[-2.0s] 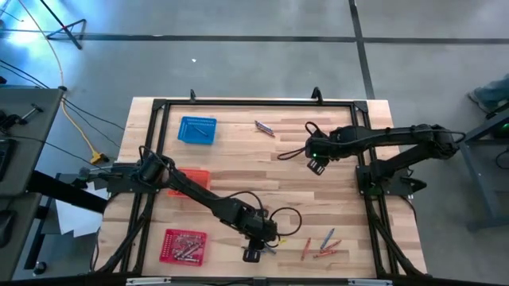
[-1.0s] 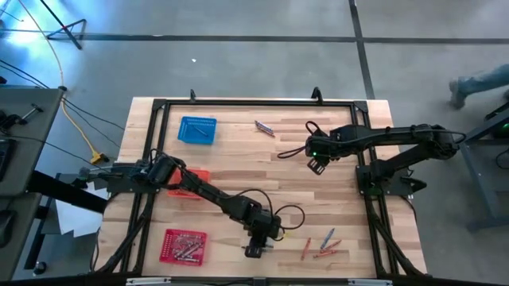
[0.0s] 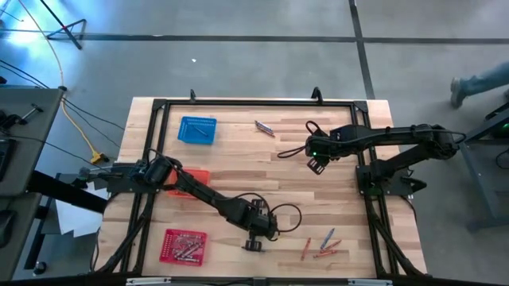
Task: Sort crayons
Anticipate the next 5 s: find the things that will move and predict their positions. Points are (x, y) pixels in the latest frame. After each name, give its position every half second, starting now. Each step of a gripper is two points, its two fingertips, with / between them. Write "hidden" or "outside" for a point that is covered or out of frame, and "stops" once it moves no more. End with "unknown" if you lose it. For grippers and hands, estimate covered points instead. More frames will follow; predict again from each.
robot's left gripper: (260, 227)/(260, 227) (253, 210)/(253, 210) (215, 165)/(215, 165) (200, 134)/(200, 134) (198, 126)/(198, 126) (198, 128)/(199, 129) (203, 131)/(205, 134) (233, 128)/(234, 132) (235, 127)/(237, 130) (254, 176)/(255, 180) (275, 229)/(273, 234)
robot's right gripper: (319, 155)/(324, 150) (319, 155)/(324, 149) (318, 155)/(322, 149) (313, 155)/(318, 149) (309, 154)/(313, 148) (308, 154)/(313, 148) (308, 155)/(313, 149) (310, 146)/(315, 140) (307, 134)/(313, 129) (308, 135)/(313, 129) (307, 150)/(312, 145)

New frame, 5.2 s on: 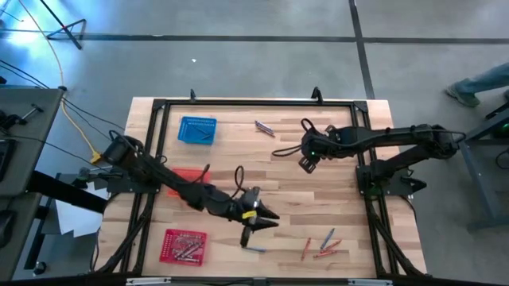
blue crayon: (254, 249) (254, 249) (254, 249) (254, 249) (254, 249) (254, 249) hidden hidden hidden hidden (204, 129)
robot's left gripper: (280, 220)/(279, 225) (254, 225)/(254, 230) (247, 232)/(248, 236) (248, 241)/(247, 246) (255, 245)/(254, 250) (258, 249)/(257, 253) (252, 241)/(252, 243) (251, 228)/(251, 228) (232, 177)/(232, 177) (205, 125)/(205, 125) (203, 111)/(203, 111)

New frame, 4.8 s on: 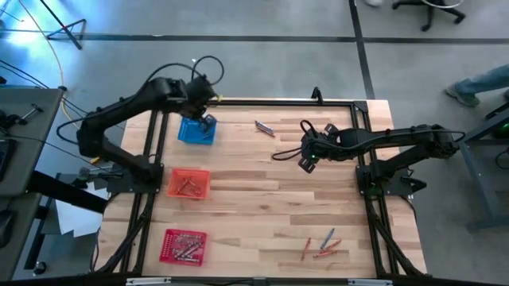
robot's left gripper: (201, 110)/(201, 110) (196, 122)/(196, 122) (195, 130)/(195, 131) (197, 127)/(199, 130) (226, 126)/(229, 129) (246, 186)/(247, 191) (238, 208)/(240, 213) (223, 219)/(224, 225) (217, 221)/(218, 227) stops
robot's right gripper: (305, 149)/(310, 143) (305, 149)/(310, 143) (306, 150)/(311, 143) (306, 150)/(311, 144) (312, 152)/(316, 146) (308, 171)/(312, 165) (279, 153)/(283, 148) (272, 138)/(276, 133) stops

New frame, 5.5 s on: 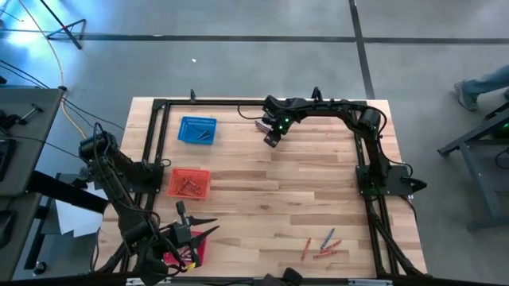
orange crayon: (266, 131) (267, 132) (264, 146) (259, 159) (255, 164) (254, 167) hidden hidden hidden hidden hidden
pale purple crayon: (263, 126) (268, 122) (272, 118) stops
robot's right gripper: (271, 141)/(274, 137) (274, 137)/(274, 137) (272, 148)/(272, 148) (267, 169)/(267, 169) (262, 164)/(263, 161) (258, 169)/(261, 164) (255, 170)/(258, 165) (256, 172)/(258, 166) (257, 172)/(257, 171) (255, 168)/(255, 168) (239, 170)/(239, 170)

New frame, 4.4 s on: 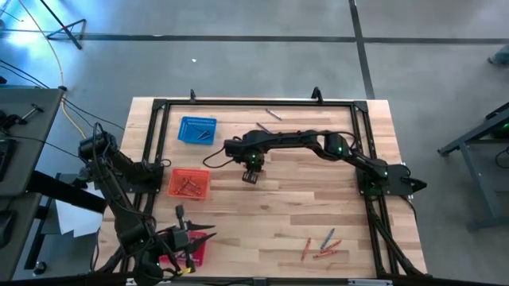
robot's left gripper: (215, 228)/(216, 233) (213, 228)/(214, 233) (207, 224)/(208, 230) (206, 226)/(207, 231) (206, 226)/(207, 232) (206, 226)/(207, 232) (206, 228)/(207, 234) (206, 231)/(207, 237) (206, 230)/(207, 236) (211, 214)/(213, 219) (211, 208)/(213, 213)
robot's right gripper: (257, 170)/(257, 169) (241, 168)/(241, 168) (212, 184)/(212, 184) (189, 185)/(189, 185) (189, 179)/(189, 179) (191, 181)/(192, 173) (222, 156)/(224, 150) (257, 145)/(257, 141) (270, 145)/(272, 140) (267, 127)/(269, 124) (263, 127)/(265, 124)

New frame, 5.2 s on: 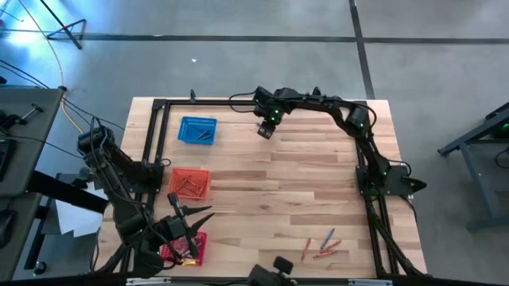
dark blue crayon: (265, 129) (265, 129) (265, 129) (264, 130) (263, 131) (263, 132) (275, 145) (270, 161) (271, 170) (273, 159) (276, 154)
robot's left gripper: (212, 207)/(214, 212) (211, 207)/(214, 212) (211, 207)/(214, 212) (212, 205)/(214, 210) (212, 205)/(214, 210) (210, 199)/(212, 203) (219, 172)/(223, 175) (244, 171)/(247, 175) (257, 170)/(260, 177) (258, 161)/(262, 171) (261, 147)/(266, 156)
robot's right gripper: (266, 129)/(268, 126) (268, 133)/(270, 130) (271, 137)/(272, 134) (271, 135)/(272, 135) (270, 132)/(270, 132) (270, 134)/(270, 134) (279, 154)/(279, 154) (272, 168)/(272, 168) (275, 176)/(275, 176) (277, 162)/(277, 162) (278, 157)/(278, 157)

